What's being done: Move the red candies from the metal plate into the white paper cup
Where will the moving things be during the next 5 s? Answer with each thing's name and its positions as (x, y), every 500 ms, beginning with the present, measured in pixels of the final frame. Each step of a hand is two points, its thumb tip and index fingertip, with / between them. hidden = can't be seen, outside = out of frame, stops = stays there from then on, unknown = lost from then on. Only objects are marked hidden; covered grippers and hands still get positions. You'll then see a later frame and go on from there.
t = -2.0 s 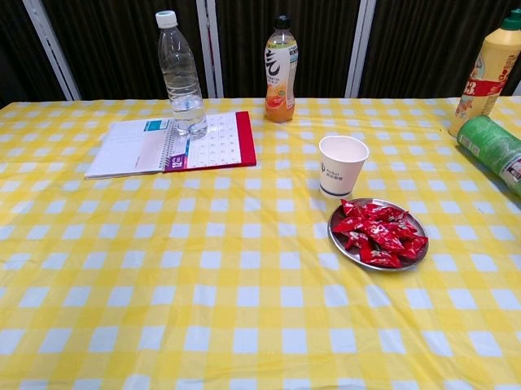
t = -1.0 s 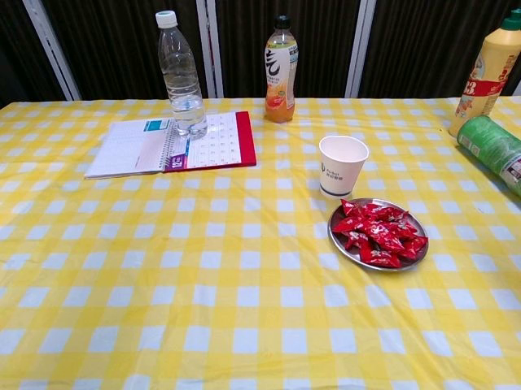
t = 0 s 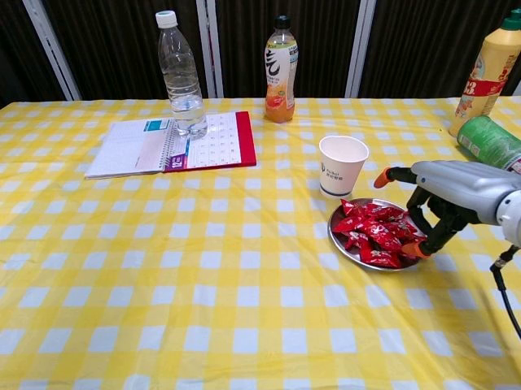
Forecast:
red wrapped candy: (353, 211) (349, 212) (342, 215) (336, 218) (321, 227) (315, 230) stops
red wrapped candy: (383, 236) (377, 233) (367, 221) (357, 191) (350, 147) (337, 128) (333, 141) (335, 152) hidden hidden hidden
red wrapped candy: (380, 258) (379, 254) (381, 234) (372, 198) (362, 156) (349, 137) (344, 148) hidden hidden hidden hidden
red wrapped candy: (392, 215) (395, 216) hidden (407, 224) (404, 222) stops
robot hand with orange fingertips: (403, 249)/(376, 185) (378, 251)/(362, 207) (371, 233)/(367, 214) (362, 197)/(359, 185) (349, 152)/(347, 142) (336, 131)/(333, 124) (330, 143)/(327, 136) (326, 153)/(318, 134) (324, 142)/(315, 108) (391, 223)/(369, 179) (401, 250)/(379, 193)

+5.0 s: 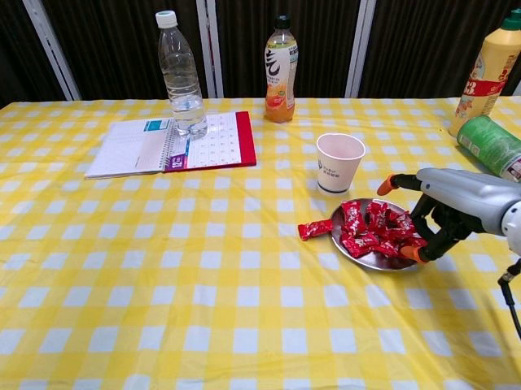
red wrapped candy: (377, 217) (377, 217) (382, 238) (377, 215) (362, 162) (344, 139) (332, 148) (328, 153) hidden hidden hidden
red wrapped candy: (396, 234) (395, 234) (401, 237) (399, 209) (384, 153) (365, 130) (353, 137) (349, 137) (344, 131) (336, 134) (330, 131)
red wrapped candy: (413, 248) (411, 246) (407, 247) (403, 246) stops
red wrapped candy: (386, 247) (384, 246) (373, 238) (367, 230) stops
red wrapped candy: (349, 233) (350, 232) (349, 230) (347, 225) stops
robot hand with orange fingertips: (401, 250)/(379, 193) (399, 254)/(379, 199) (394, 252)/(387, 230) (387, 222)/(384, 209) (372, 168)/(370, 156) (353, 144)/(353, 134) (342, 150)/(341, 142) (337, 149)/(332, 137) (333, 142)/(325, 118) (326, 149)/(318, 105) (321, 147)/(315, 91)

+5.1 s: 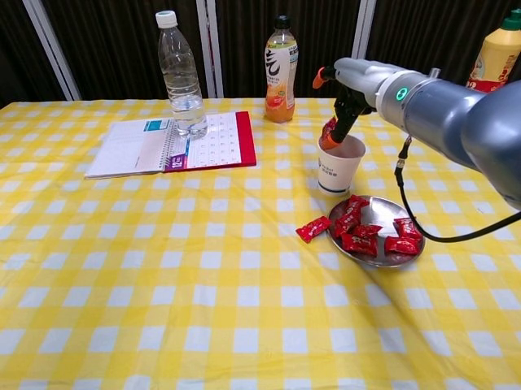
red wrapped candy: (329, 130) (336, 157) stops
red wrapped candy: (408, 229) (408, 229) (408, 229) (408, 229) (408, 229) (406, 228) (404, 225) (398, 200) (378, 143) (350, 121) (341, 142)
red wrapped candy: (401, 245) (401, 245) (401, 245) (401, 245) (401, 245) (403, 241) (408, 233) (402, 208) (382, 150) (354, 128) (344, 145)
robot hand with orange fingertips: (321, 145)/(315, 88) (329, 138)/(321, 79) (361, 204)/(342, 134) (395, 244)/(376, 184) (403, 253)/(388, 201) (398, 246)/(389, 206) (404, 239)/(400, 218) (397, 213)/(393, 194) (376, 156)/(372, 137) (348, 133)/(345, 115) (339, 152)/(335, 131)

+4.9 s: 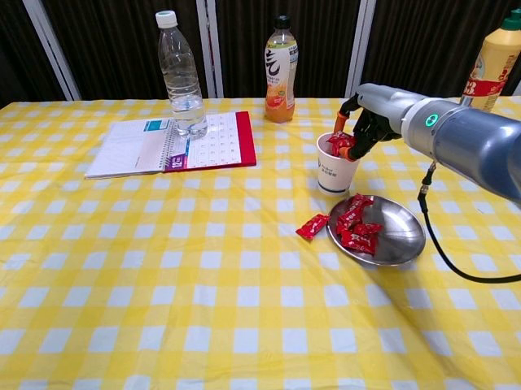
red wrapped candy: (340, 140) (345, 152) stops
red wrapped candy: (368, 229) (368, 229) (368, 229) (368, 229) (368, 229) (369, 229) (371, 224) (370, 199) (360, 149) (347, 125) (335, 140)
robot hand with orange fingertips: (339, 151)/(336, 135) (338, 155)/(332, 115) (339, 150)/(331, 103) (378, 219)/(364, 171) (385, 248)/(374, 216) (369, 240)/(362, 215) (364, 232)/(363, 220) (363, 204)/(362, 197) (353, 154)/(352, 150) (340, 130)/(339, 126) (337, 139)/(329, 121)

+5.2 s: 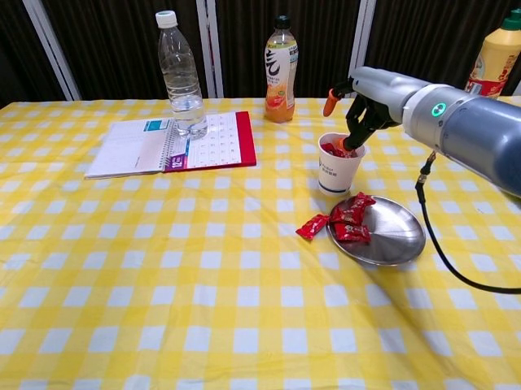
red wrapped candy: (313, 227) (313, 227) (313, 227) (312, 227) (311, 225) (304, 203) (312, 164) (335, 123) (336, 147) stops
robot hand with orange fingertips: (337, 144)/(326, 115) (332, 204)/(318, 178) (323, 236)/(310, 214) (312, 235)/(303, 218) (306, 228)/(304, 220) (298, 203)/(297, 200) (307, 164)/(307, 161) (331, 122)/(331, 119) (339, 138)/(332, 121) (351, 160)/(339, 141) (372, 224)/(357, 200)

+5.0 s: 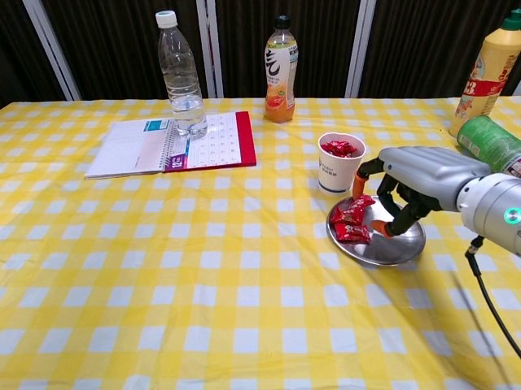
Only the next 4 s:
red wrapped candy: (353, 233) (352, 233) (351, 232) (350, 232) (352, 232) (354, 186) (354, 126) (346, 144) (344, 145)
red wrapped candy: (346, 216) (346, 216) (346, 216) (347, 217) (351, 220) (353, 174) (355, 116) (348, 135) (347, 136)
robot hand with orange fingertips: (372, 224)/(357, 200) (362, 234)/(350, 205) (352, 239)/(341, 208) (348, 240)/(339, 212) (346, 237)/(344, 218) (348, 193)/(346, 170) (348, 134)/(347, 113) (342, 151)/(342, 134) (341, 151)/(332, 123)

